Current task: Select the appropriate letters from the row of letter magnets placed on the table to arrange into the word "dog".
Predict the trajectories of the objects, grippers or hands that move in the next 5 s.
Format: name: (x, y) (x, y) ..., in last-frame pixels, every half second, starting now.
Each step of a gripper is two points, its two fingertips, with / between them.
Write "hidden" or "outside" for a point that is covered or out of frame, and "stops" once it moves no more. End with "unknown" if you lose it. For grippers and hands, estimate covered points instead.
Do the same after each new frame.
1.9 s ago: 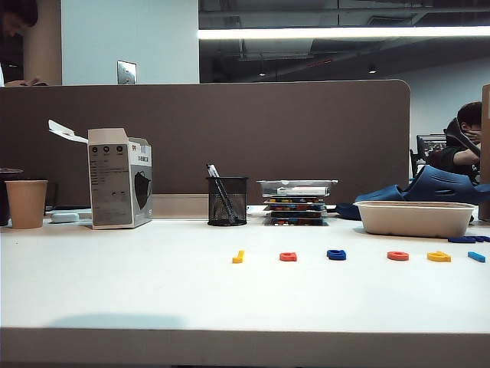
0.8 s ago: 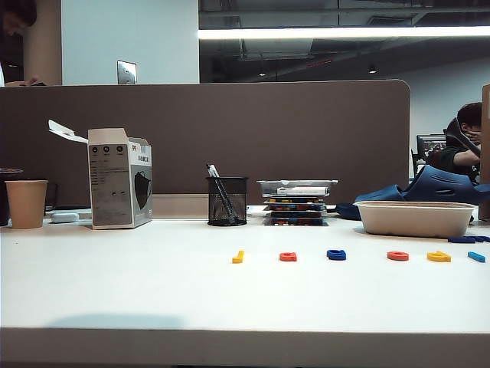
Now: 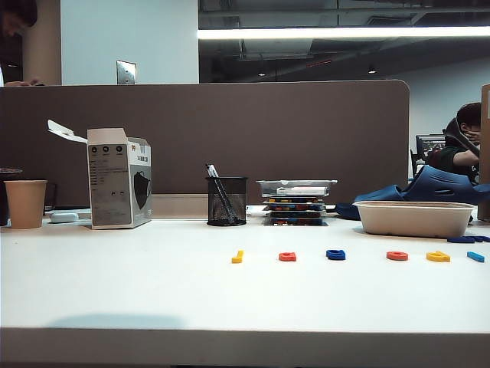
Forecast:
robot's right gripper: outside (472, 39)/(481, 42) (434, 131)/(464, 134) (399, 174)/(441, 177) (415, 225)/(458, 227) (412, 235)/(454, 238) (423, 246)/(467, 249) (423, 256)/(466, 258) (422, 257)/(464, 259) (426, 258)/(458, 259) (426, 258)/(458, 259)

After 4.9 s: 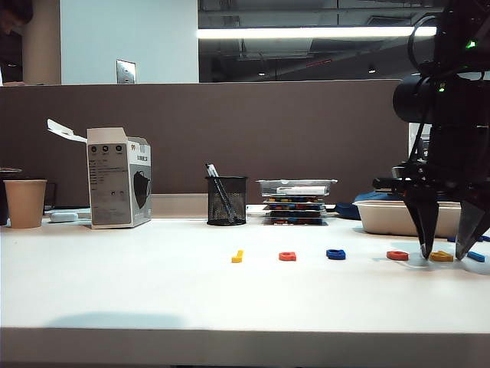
yellow letter d magnet: (441, 256) (443, 256) (445, 257) (445, 238) (420, 198) (360, 197) (325, 232) (303, 261) (295, 276) (289, 277) (288, 278)
robot's right gripper: (426, 258)/(458, 259) (434, 259)/(450, 259) (435, 259)/(451, 260) (435, 234)/(451, 235) (422, 194)/(439, 196) (347, 194)/(364, 196) (302, 207)/(319, 209) (289, 270)/(307, 271) (283, 273)/(308, 274) (279, 274)/(315, 275) (278, 265)/(318, 268)

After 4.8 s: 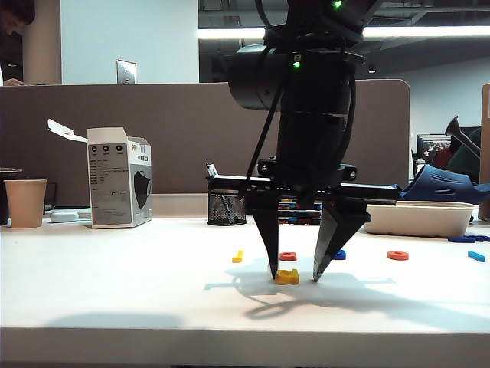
red letter o magnet: (397, 255) (397, 255) (397, 255) (397, 255) (397, 255) (397, 255) (397, 255) (397, 255) (398, 255) (399, 255) (404, 241)
robot's right gripper: (275, 274)/(315, 276) (278, 261)/(318, 263) (310, 224)/(348, 226) (374, 202)/(411, 203) (377, 218)/(411, 218) (385, 242)/(418, 242) (383, 243)/(416, 244) (378, 254)/(410, 256) (389, 255)/(409, 256) (391, 256)/(408, 256) (402, 255)/(419, 255)

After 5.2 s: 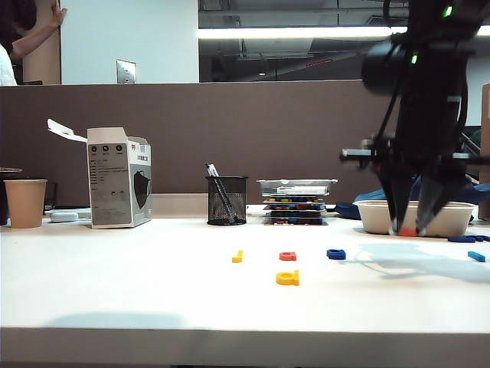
red letter o magnet: (407, 232) (414, 205) (378, 200) (355, 228) (346, 251) (342, 271) (314, 242) (376, 235) (435, 243) stops
robot's right gripper: (398, 231)/(415, 232) (407, 195)/(425, 196) (365, 195)/(384, 196) (347, 232)/(367, 234) (332, 247)/(353, 249) (332, 269)/(352, 271) (329, 274)/(348, 276) (329, 276)/(348, 279) (324, 251)/(342, 254) (371, 186)/(388, 185) (415, 169)/(450, 172)

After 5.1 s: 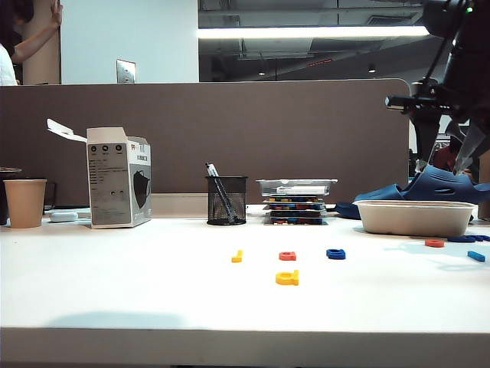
red letter o magnet: (435, 243) (435, 243) (435, 243) (435, 243) (430, 239) (414, 240) (402, 251) stops
robot's right gripper: (420, 170)/(453, 174) (416, 226)/(452, 230) (421, 240)/(456, 244) (425, 244)/(459, 247) (427, 244)/(454, 247) (430, 244)/(447, 246) (387, 226)/(417, 236) (377, 243)/(414, 249) (382, 250)/(418, 254) (385, 252)/(412, 255) (387, 253)/(414, 256)

